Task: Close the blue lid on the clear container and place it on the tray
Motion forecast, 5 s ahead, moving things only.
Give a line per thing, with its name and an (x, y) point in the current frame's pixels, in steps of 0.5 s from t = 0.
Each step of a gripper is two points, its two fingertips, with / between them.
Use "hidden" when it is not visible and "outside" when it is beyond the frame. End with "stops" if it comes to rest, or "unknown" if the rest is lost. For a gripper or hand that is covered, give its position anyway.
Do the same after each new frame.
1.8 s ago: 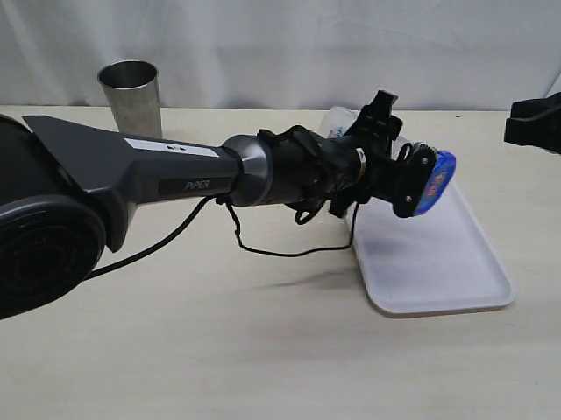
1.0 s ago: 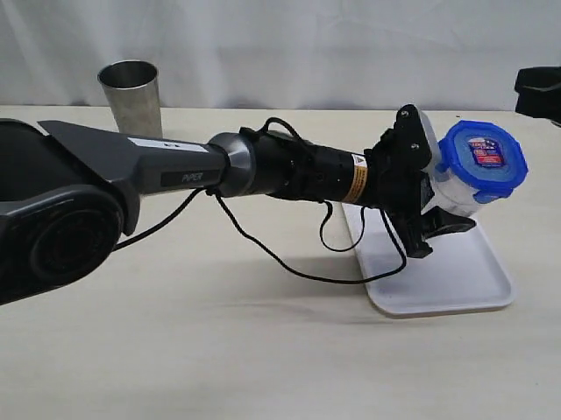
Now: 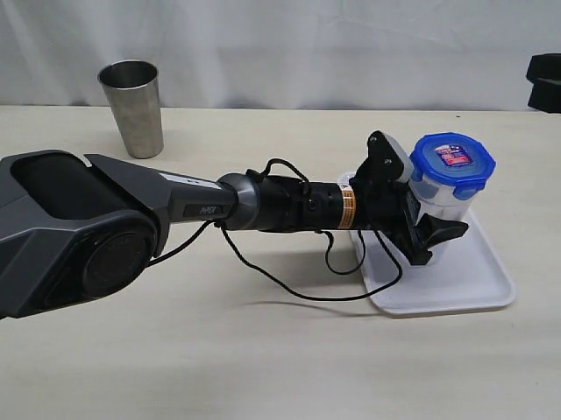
clear container with blue lid: (440, 198) (438, 196) (433, 193) (425, 190) stops
robot's left gripper: (444, 193)/(470, 230) (423, 190)/(460, 238) (407, 190)/(436, 239) (382, 181)/(404, 228) (360, 159)/(384, 197) (344, 147)/(344, 147) (329, 40)/(329, 40) (205, 19)/(205, 19) (46, 9)/(46, 9) outside outside
robot's right gripper: (531, 64)/(535, 64) (527, 73)/(531, 73) (526, 73)/(530, 73) (526, 73)/(530, 73) (526, 73)/(530, 73) (526, 73)/(530, 73) (507, 67)/(511, 67) outside outside outside outside

